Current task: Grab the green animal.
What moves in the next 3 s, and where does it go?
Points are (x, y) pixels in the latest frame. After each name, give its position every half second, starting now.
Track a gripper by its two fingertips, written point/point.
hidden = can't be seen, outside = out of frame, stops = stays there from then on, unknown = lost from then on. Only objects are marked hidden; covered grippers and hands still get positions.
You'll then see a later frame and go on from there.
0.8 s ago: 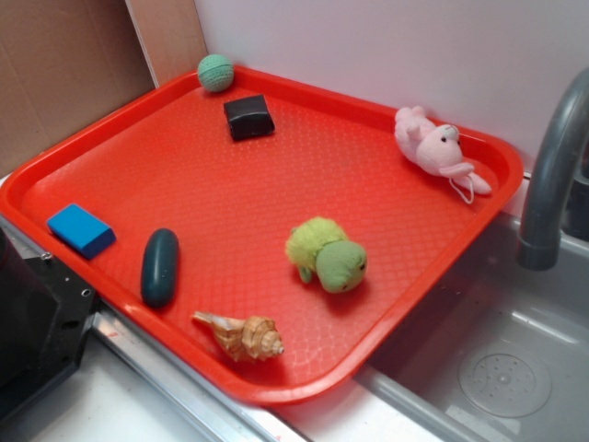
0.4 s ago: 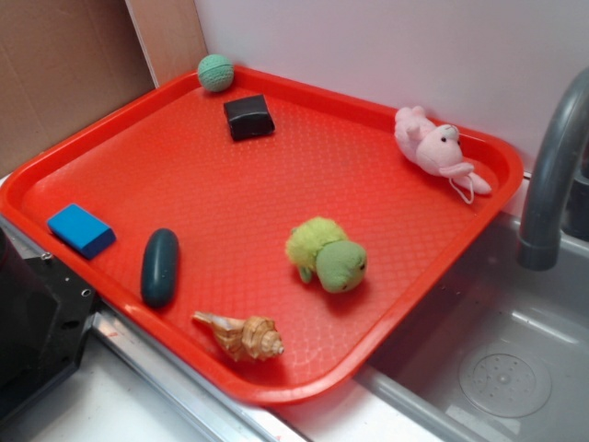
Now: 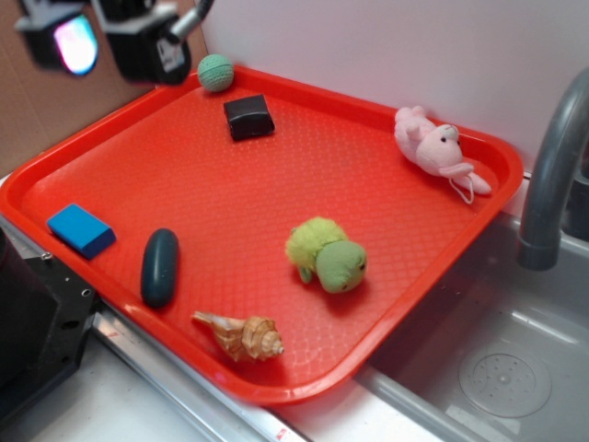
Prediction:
green plush turtle: (326, 255) (326, 255) (326, 255) (326, 255) (314, 250) (279, 219) (157, 93)
pink plush bunny: (435, 149) (431, 150) (426, 152) (421, 153) stops
black robot gripper: (66, 71)/(147, 80) (83, 104)/(176, 98) (167, 165)/(265, 157) (250, 226)/(354, 215) (266, 251)/(358, 245) (242, 237)/(317, 241) (128, 108)/(187, 127)

